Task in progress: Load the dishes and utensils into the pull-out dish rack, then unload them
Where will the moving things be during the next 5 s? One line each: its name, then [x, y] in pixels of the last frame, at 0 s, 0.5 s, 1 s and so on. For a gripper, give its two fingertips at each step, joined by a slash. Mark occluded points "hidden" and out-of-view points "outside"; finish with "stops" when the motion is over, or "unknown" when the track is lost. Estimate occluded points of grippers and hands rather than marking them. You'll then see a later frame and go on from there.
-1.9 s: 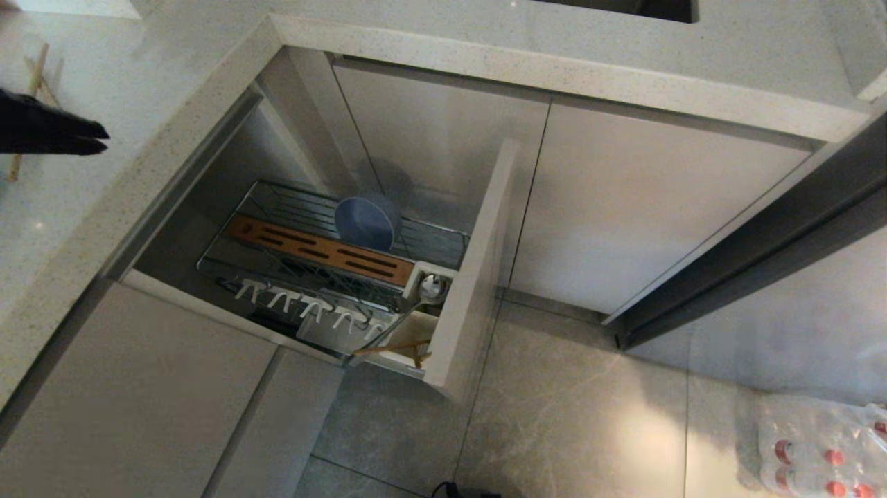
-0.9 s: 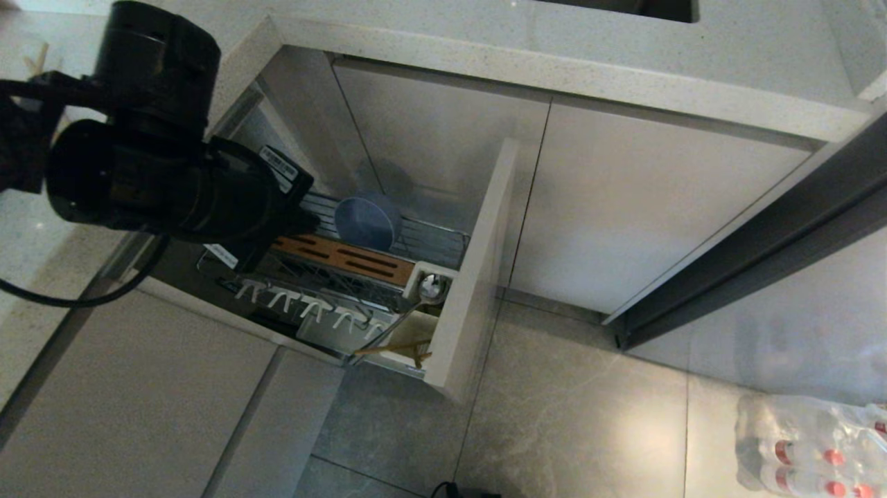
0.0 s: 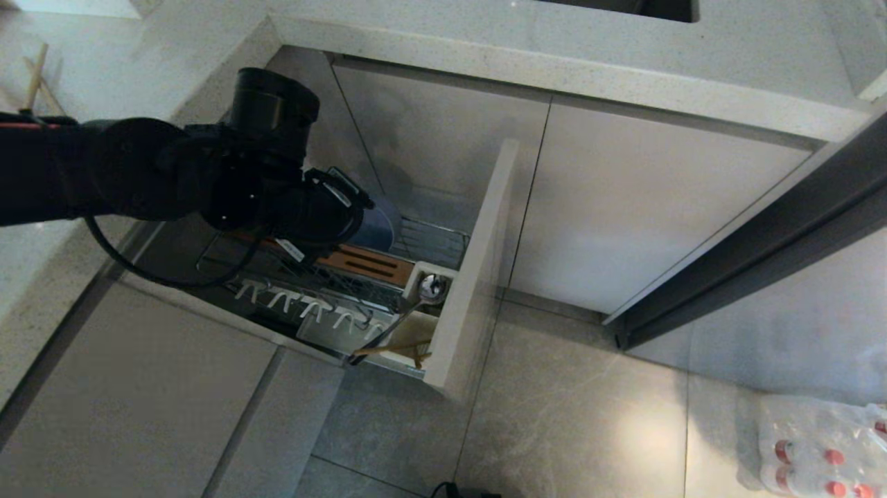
blue bowl: [367, 223] [367, 223] [367, 223] [367, 223] [367, 223] [364, 223] [352, 221] [344, 218] [359, 215] [369, 213] [369, 213]
metal fork: [417, 299] [417, 299] [417, 299] [417, 299] [417, 299] [416, 300] [405, 299] [396, 295] stops
pull-out dish rack: [377, 275] [377, 275] [377, 275] [377, 275] [377, 275] [375, 276] [362, 274] [353, 271] stops
robot's left gripper: [337, 241]/[371, 204] [350, 233]/[390, 192] [356, 234]/[398, 193] [356, 232]/[398, 192] [354, 229]/[398, 190] [363, 220]/[387, 198] [372, 209]/[375, 205] [368, 195]/[369, 193] [364, 175]/[365, 174] [344, 130]/[345, 129] [343, 149]/[354, 137]

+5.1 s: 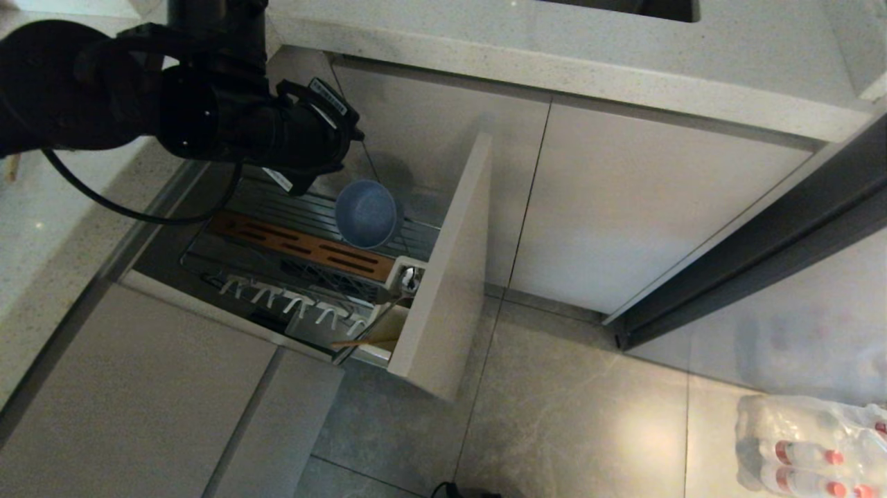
blue bowl: [369, 213] [369, 213] [369, 213] [369, 213] [369, 213] [369, 213] [362, 212] [357, 200] [310, 164] [211, 111] [111, 58]
robot's left gripper: [341, 157]/[360, 135] [348, 186]/[385, 146] [362, 213]/[405, 172] [365, 213]/[407, 171] [366, 214]/[408, 173] [375, 206]/[397, 186] [387, 196]/[387, 195] [382, 166]/[383, 164] [352, 143]/[353, 141] [318, 102]/[319, 100] outside

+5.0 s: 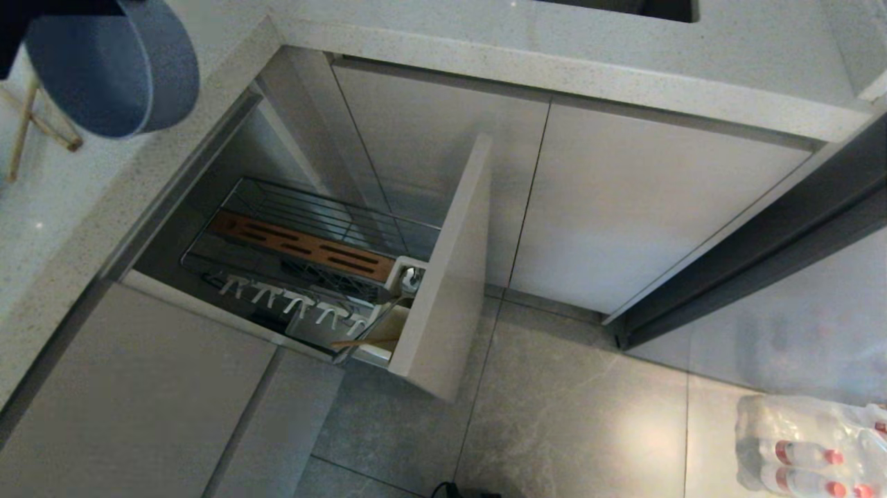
blue bowl: [111, 58] [20, 82] hidden hidden hidden hidden hidden hidden hidden hidden hidden

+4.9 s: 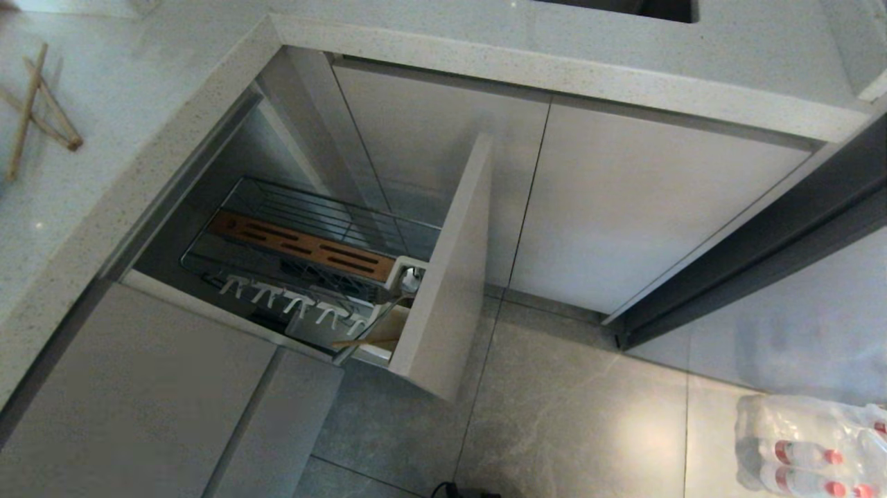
robot's left gripper: outside outside outside outside [6, 50]/[6, 48] [139, 149]/[140, 148] [210, 287]/[211, 287] [290, 291]/[291, 291] [340, 304]/[343, 305] [350, 303]/[382, 313] [350, 304]/[394, 318]

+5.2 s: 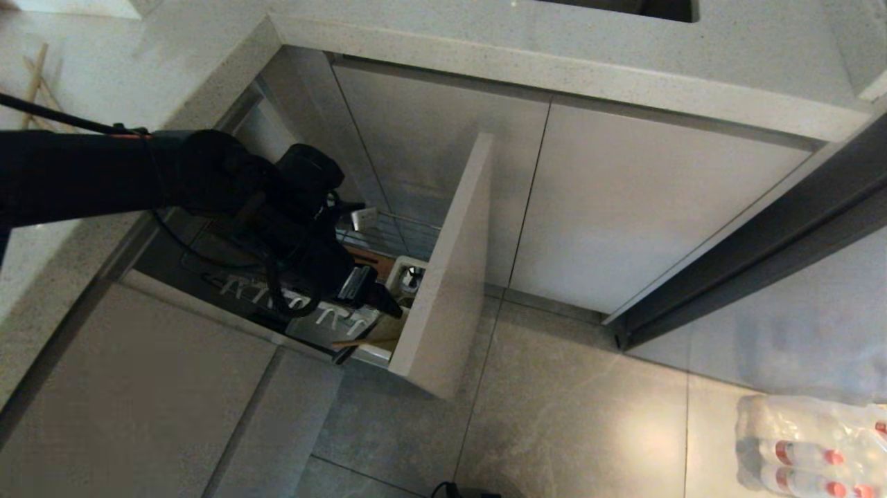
metal fork: [398, 293] [398, 293] [398, 293] [398, 292] [396, 287] [391, 278] [380, 268] [363, 255] [339, 236] [304, 207] [252, 159]
pull-out dish rack: [353, 270] [353, 270] [353, 270] [352, 268] [359, 270] [375, 274] [386, 278] [384, 277] stops
robot's left gripper: [351, 301]/[398, 315] [349, 296]/[402, 307] [352, 295]/[397, 304] [370, 297]/[371, 297] [370, 292]/[371, 292] [360, 270]/[361, 270] [345, 257]/[347, 258] [325, 242]/[327, 243] [303, 225]/[304, 225] [266, 198]/[268, 198] [191, 162]/[193, 162]

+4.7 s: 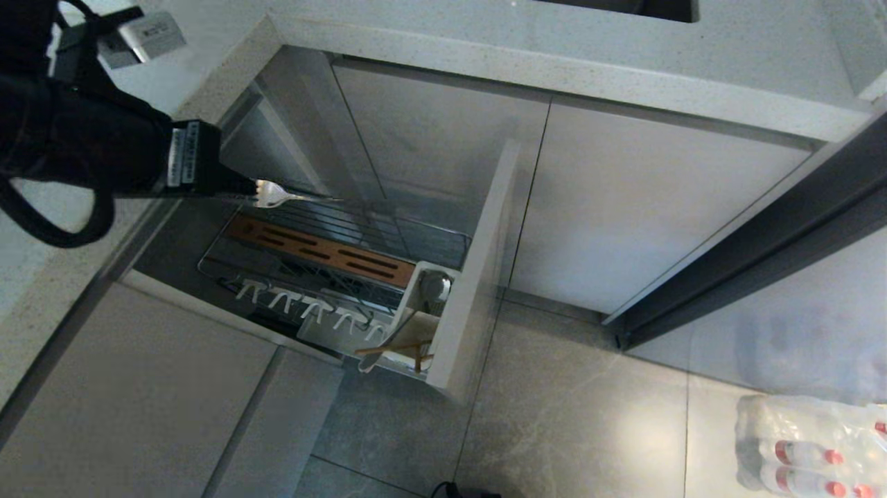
metal fork: [290, 196] [233, 141] hidden hidden hidden hidden hidden hidden hidden hidden hidden
robot's left gripper: [247, 187]/[249, 187] [121, 134]/[124, 134] outside stops

